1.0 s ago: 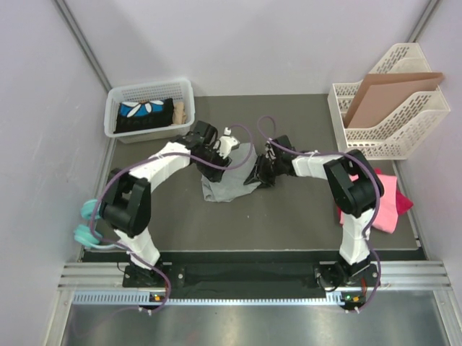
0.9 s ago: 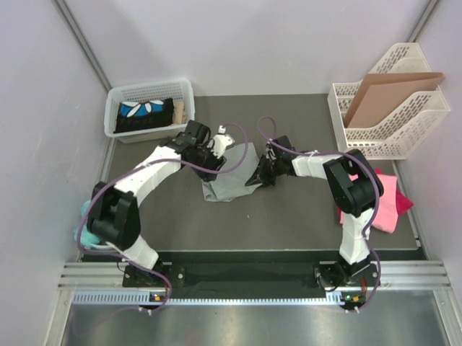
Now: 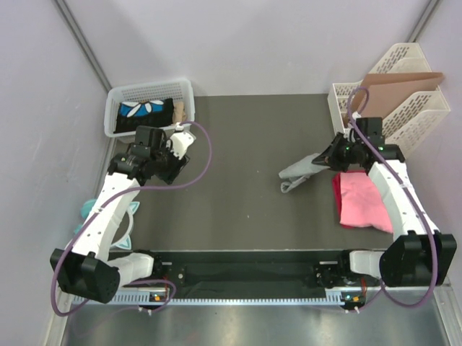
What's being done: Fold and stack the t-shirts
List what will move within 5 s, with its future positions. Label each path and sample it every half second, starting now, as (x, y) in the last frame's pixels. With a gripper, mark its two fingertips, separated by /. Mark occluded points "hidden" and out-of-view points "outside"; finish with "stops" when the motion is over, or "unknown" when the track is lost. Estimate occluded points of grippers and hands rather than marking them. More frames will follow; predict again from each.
grey t-shirt: (303, 171) (325, 169) (337, 163) (350, 177) (356, 188) (356, 188) (356, 188) (356, 188) (356, 188) (360, 185) (360, 186)
robot's left gripper: (168, 165)/(178, 174) (168, 165)/(178, 175) (168, 169)/(178, 179) (168, 170)/(178, 179) (164, 176)/(173, 186) (164, 173)/(173, 183) (163, 172)/(172, 181) (162, 173)/(170, 183) (161, 176)/(170, 186) stops
robot's right gripper: (316, 162)/(317, 163) (339, 159)/(340, 160) (351, 151)/(352, 152) (368, 178)/(368, 179) (366, 199)/(377, 221) (374, 195)/(385, 219) (392, 176)/(402, 197) (390, 191)/(396, 205) (394, 195)/(394, 195) (404, 169)/(404, 169) (396, 176)/(402, 188)

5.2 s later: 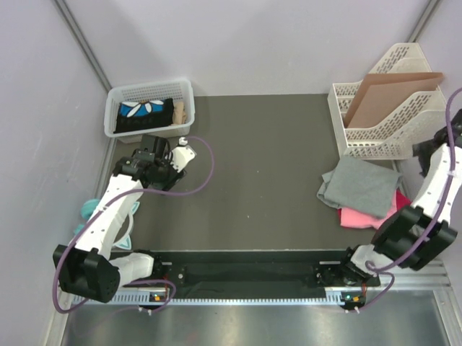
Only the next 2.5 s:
robot's left gripper: (160, 177)/(169, 187) (158, 177)/(167, 187) (155, 177)/(165, 187) (152, 174)/(169, 190) (149, 166)/(171, 181) (134, 162)/(159, 169)
robot's right gripper: (416, 158)/(422, 172) (362, 159)/(369, 172) (364, 182)/(371, 193) (362, 172)/(369, 184) (294, 130)/(320, 134) (266, 150)/(290, 145)

